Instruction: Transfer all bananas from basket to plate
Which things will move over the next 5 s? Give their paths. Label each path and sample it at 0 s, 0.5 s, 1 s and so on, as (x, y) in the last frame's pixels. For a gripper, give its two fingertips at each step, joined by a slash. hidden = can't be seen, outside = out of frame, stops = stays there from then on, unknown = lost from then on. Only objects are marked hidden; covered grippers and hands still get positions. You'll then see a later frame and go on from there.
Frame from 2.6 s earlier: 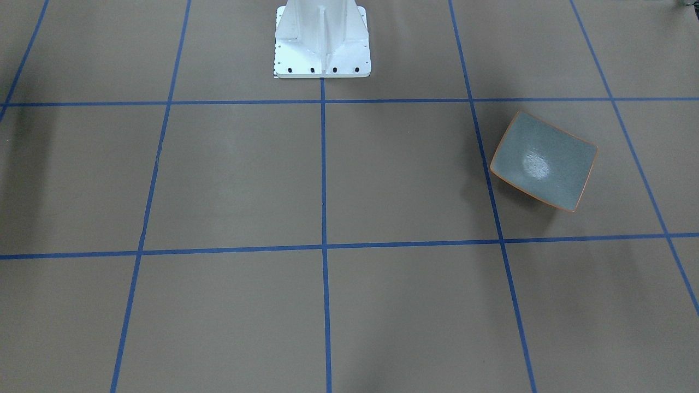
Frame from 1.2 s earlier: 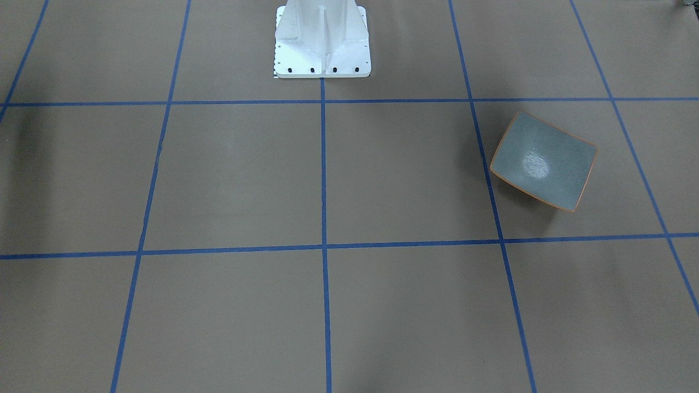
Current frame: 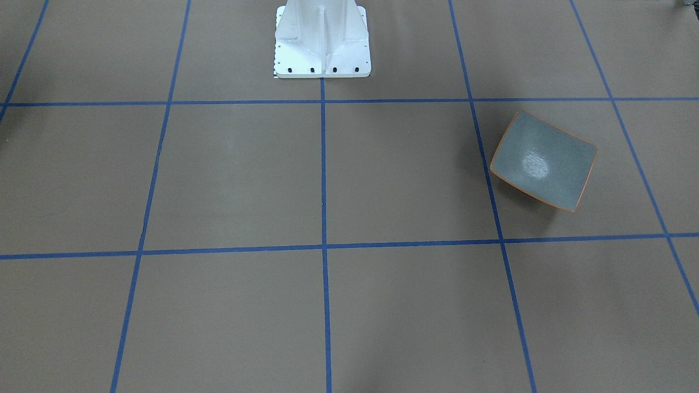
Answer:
yellow banana: hidden hidden hidden hidden hidden hidden hidden hidden (116, 246) (192, 228) (313, 197)
robot's left gripper: outside outside outside outside outside outside outside outside outside outside/(675, 170) (596, 189)/(558, 166)
robot's right gripper: outside outside outside outside outside outside outside outside (14, 253)/outside (218, 234)/(200, 234) (328, 192)/(310, 192)

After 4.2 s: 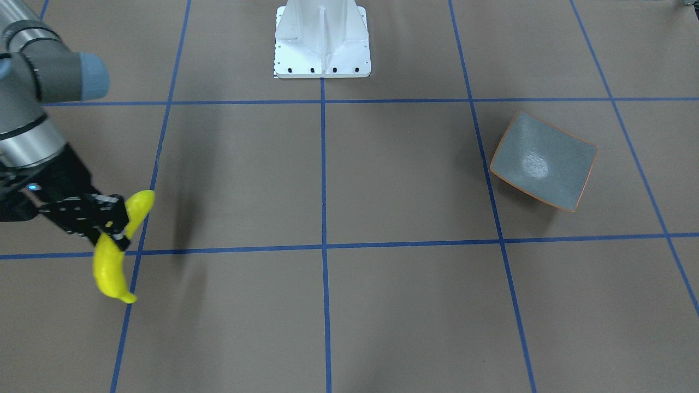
yellow banana: (116, 246) (260, 213) (356, 184) (394, 167) (416, 153) (425, 145) (449, 143) (473, 141) (497, 139) (526, 145) (556, 151)
robot's left gripper: outside (670, 193)/(625, 172) (544, 178)/(509, 153) (481, 147)/(450, 116) (448, 130)/(419, 96) (434, 122)/(416, 100) (431, 119)/(419, 105) (447, 122)/(436, 110) (494, 117)/(484, 108) (537, 118)/(526, 109) (559, 134)/(547, 127)
robot's right gripper: (119, 250)/(100, 250) (274, 215)/(257, 214) (368, 180)/(349, 180) (408, 166)/(388, 166) (427, 149)/(407, 150) (432, 140)/(412, 142) (429, 126)/(395, 132) (378, 144)/(334, 151) (279, 198)/(235, 200) (166, 219)/(118, 221) (60, 220)/(6, 225)

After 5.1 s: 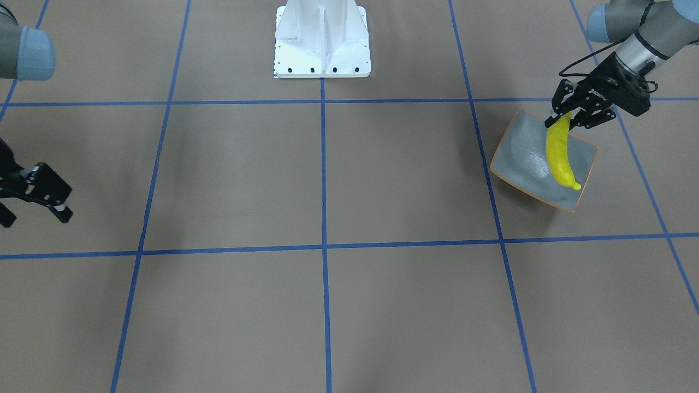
yellow banana: (559, 152) (563, 169) (556, 167) (548, 164) stops
robot's left gripper: (560, 136)/(548, 129) (564, 153)/(551, 146) (567, 155)/(550, 145) (571, 153)/(545, 138) (593, 156)/(562, 136) (596, 173)/(564, 153) (594, 180)/(562, 160) stops
robot's right gripper: (49, 220)/outside outside outside outside outside outside outside outside outside outside outside

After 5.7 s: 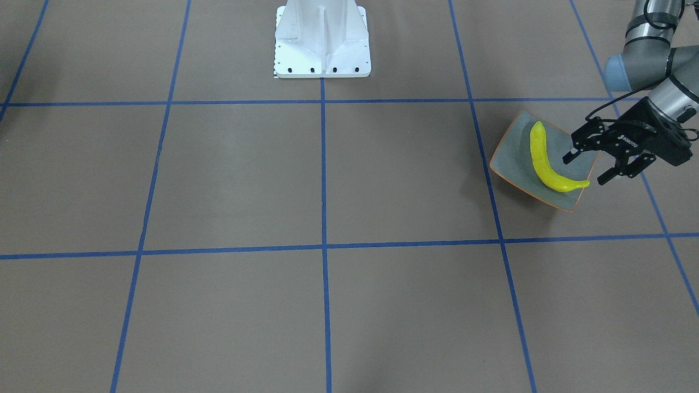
yellow banana: hidden hidden hidden hidden (9, 190) (88, 188) (215, 185) (297, 161) (361, 129) (375, 119) (377, 116)
robot's left gripper: (598, 182)/(565, 163) (600, 185)/(567, 166) (602, 187)/(569, 168) (602, 187)/(569, 169) (598, 189)/(564, 170) (578, 198)/(545, 178) (533, 191)/(500, 165) (465, 169)/(436, 136) (420, 143)/(394, 107) (406, 125)/(384, 88) (401, 118)/(382, 85)
robot's right gripper: outside outside outside outside outside (105, 234)/(85, 237) (255, 215)/(237, 218) (332, 183)/(314, 188) (377, 153)/(359, 161) (385, 143)/(367, 153) (386, 141)/(368, 151)

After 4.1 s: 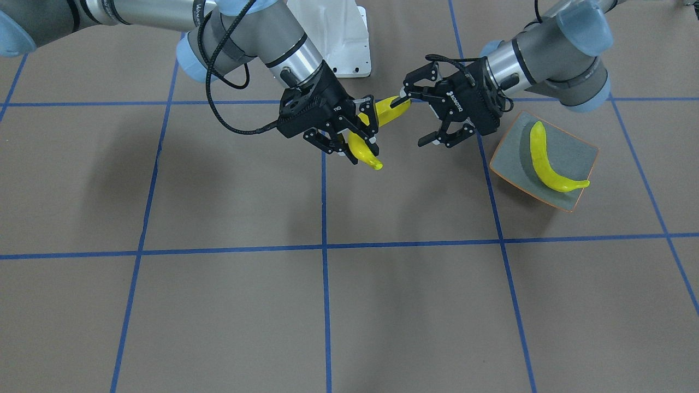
yellow banana: (374, 122) (376, 119) (378, 115) (380, 111) (392, 117) (405, 123) (460, 141) (497, 152) (534, 164) (540, 162) (538, 157)
robot's left gripper: (414, 137)/(389, 101) (406, 123)/(384, 87) (399, 116)/(381, 84) (391, 105)/(381, 86) (394, 105)/(385, 87) (406, 110)/(396, 93) (467, 127)/(456, 115) (522, 139)/(510, 132) (540, 143)/(527, 137) (556, 148)/(532, 138) (572, 147)/(545, 133)
robot's right gripper: (381, 150)/(363, 158) (385, 142)/(368, 152) (386, 141)/(368, 151) (387, 140)/(369, 150) (390, 137)/(363, 153) (361, 154)/(322, 175) (283, 203)/(241, 216) (196, 230)/(152, 242) (142, 242)/(94, 254) (129, 245)/(81, 256) (95, 245)/(45, 256)

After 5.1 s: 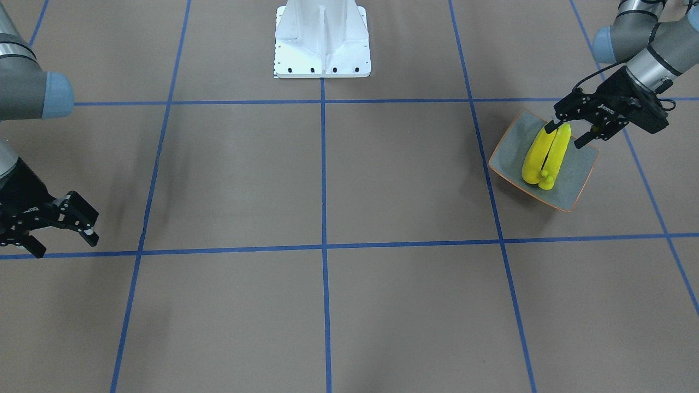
robot's left gripper: (574, 147)/(547, 132) (573, 156)/(545, 139) (569, 163)/(541, 146) (567, 166)/(538, 148) stops
robot's right gripper: (87, 244)/(36, 255) outside outside outside outside outside outside outside outside outside outside

